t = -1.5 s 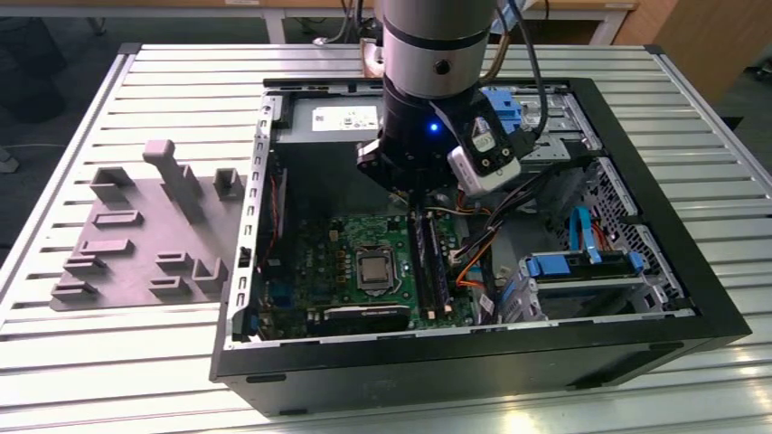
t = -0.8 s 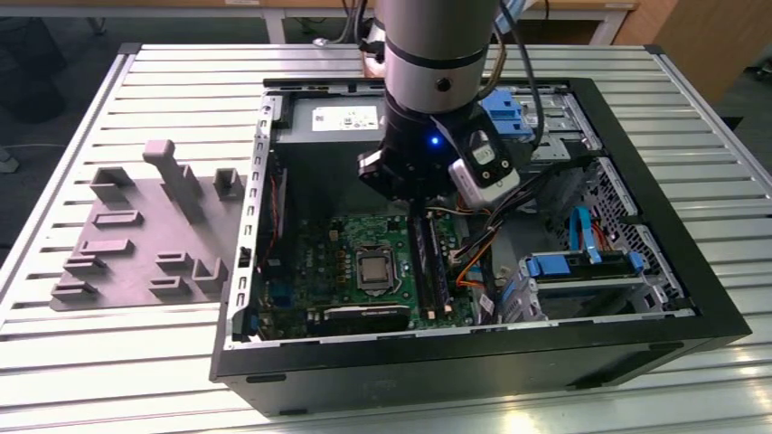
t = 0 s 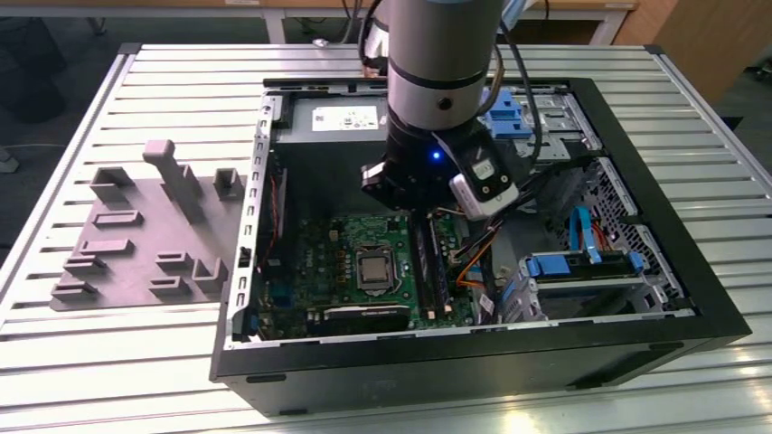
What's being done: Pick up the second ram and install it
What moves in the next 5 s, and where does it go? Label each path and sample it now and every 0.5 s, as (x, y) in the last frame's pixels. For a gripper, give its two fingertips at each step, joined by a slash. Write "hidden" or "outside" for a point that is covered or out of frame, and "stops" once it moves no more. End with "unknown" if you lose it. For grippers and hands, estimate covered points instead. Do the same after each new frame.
gripper: (419, 227)/(416, 228) (420, 234)/(416, 234) (421, 239)/(417, 239) (421, 240)/(417, 240) (420, 244)/(417, 245) (420, 248)/(417, 248) (420, 251)/(417, 252) stops

